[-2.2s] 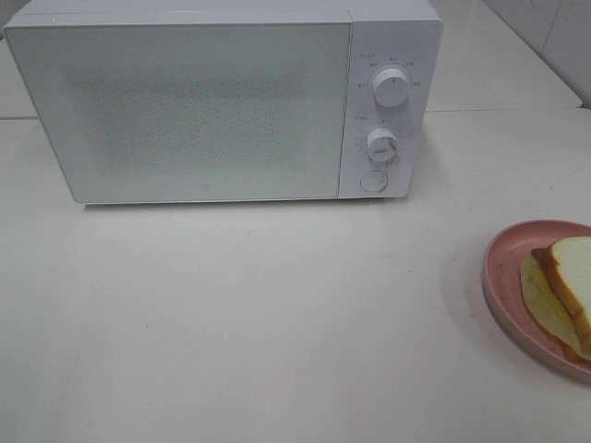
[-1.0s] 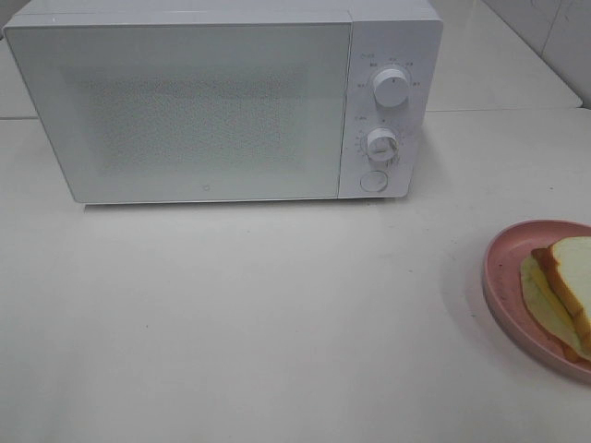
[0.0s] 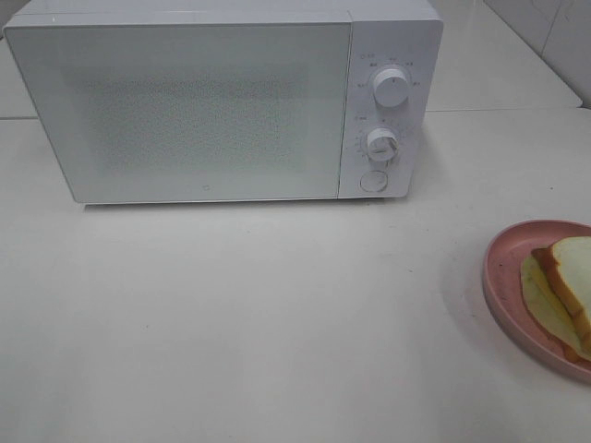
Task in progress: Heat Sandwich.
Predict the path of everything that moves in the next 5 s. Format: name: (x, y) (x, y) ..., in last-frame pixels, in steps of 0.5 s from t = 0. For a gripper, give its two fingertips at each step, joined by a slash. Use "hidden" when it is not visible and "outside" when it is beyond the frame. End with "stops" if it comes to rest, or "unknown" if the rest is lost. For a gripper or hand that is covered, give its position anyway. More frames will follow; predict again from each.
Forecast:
black robot gripper: outside outside outside (443, 146)/(449, 143) (406, 185)/(412, 183) (397, 201)/(403, 199) (399, 192)/(404, 194) (412, 197)/(414, 201) (414, 205)/(415, 212) (397, 203)/(397, 209) (375, 185)/(376, 191)

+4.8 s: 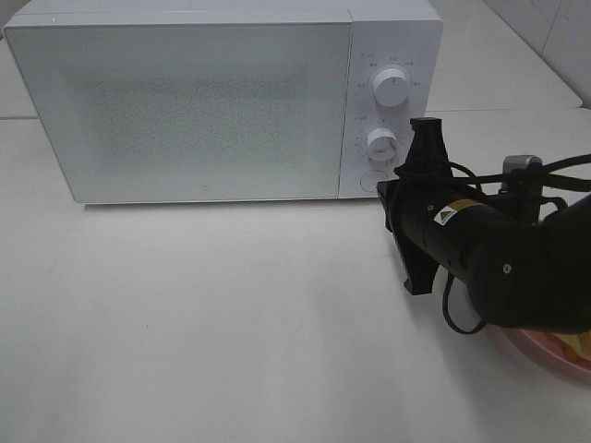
white microwave door: (191, 113) (191, 113) (191, 113) (191, 113) (191, 113) (183, 123) (140, 168) (98, 212) stops
black robot gripper: (380, 186)/(381, 192) (370, 183)/(370, 189) (366, 178)/(367, 183) (366, 177)/(367, 183) (366, 176)/(366, 182) (365, 175)/(366, 181) (365, 176)/(366, 181) (365, 176)/(366, 182) (366, 177)/(367, 183) (368, 179)/(369, 185) (382, 203)/(397, 202)

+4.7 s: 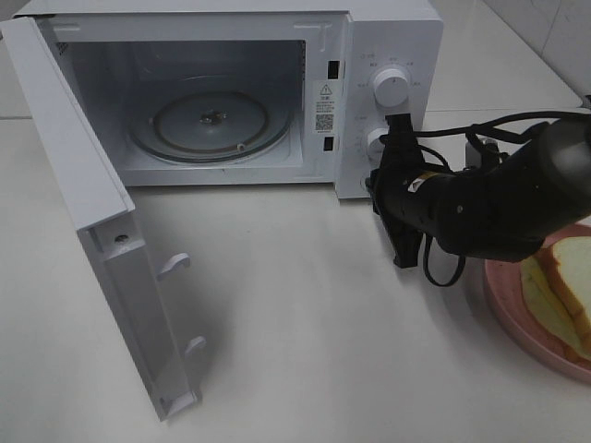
black robot gripper: (369, 180)/(370, 186) (391, 218)/(414, 213) (412, 256)/(459, 241) (431, 288)/(497, 265) (439, 298)/(513, 272) (446, 308)/(528, 280) (452, 319)/(539, 290) (452, 336)/(535, 310) (473, 338)/(523, 320) (500, 329)/(519, 318) (517, 329)/(528, 317)

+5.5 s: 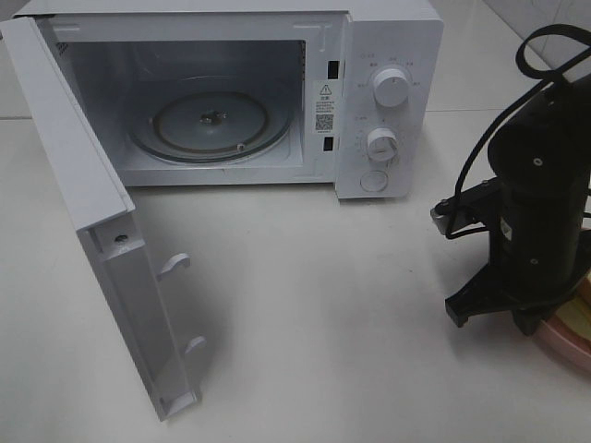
pink plate with sandwich: (589, 295) (589, 275) (570, 272) (551, 269) (506, 264) (446, 257) (393, 254) (373, 260) (352, 237) (313, 237) (258, 225)
black robot gripper: (528, 333)/(540, 319) (528, 322)/(542, 306) (531, 318)/(539, 303) (533, 314)/(537, 299) (515, 307)/(515, 292) (483, 298)/(482, 282) (454, 293)/(452, 277) (440, 295)/(439, 279) (424, 268)/(422, 253) (381, 262)/(379, 249) (319, 243)/(317, 231)

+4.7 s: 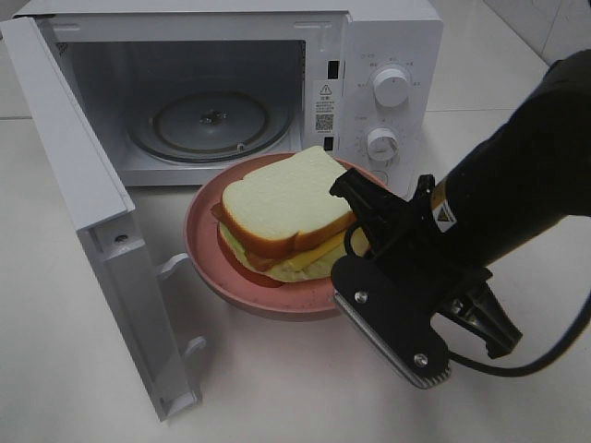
pink plate with sandwich: (291, 233) (236, 220) (214, 199) (198, 179) (189, 158) (180, 137) (189, 131) (198, 126) (202, 125) (205, 126) (207, 126)
black robot gripper: (356, 255)/(355, 242) (294, 235)/(292, 223) (264, 212)/(262, 201) (240, 190)/(239, 179) (225, 168)/(224, 158) (211, 146)/(210, 137) (217, 142)/(217, 134) (224, 139)/(224, 131) (227, 144)/(227, 128) (228, 151)/(228, 125) (231, 161)/(231, 114)

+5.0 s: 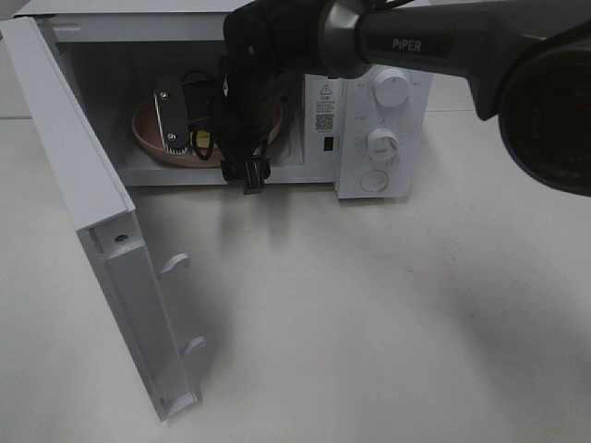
black robot gripper: (231, 161)/(231, 114) (245, 174)/(242, 105) (270, 190)/(264, 100) (310, 222)/(317, 110) (370, 259)/(393, 143) (475, 303)/(512, 182) outside outside outside outside outside

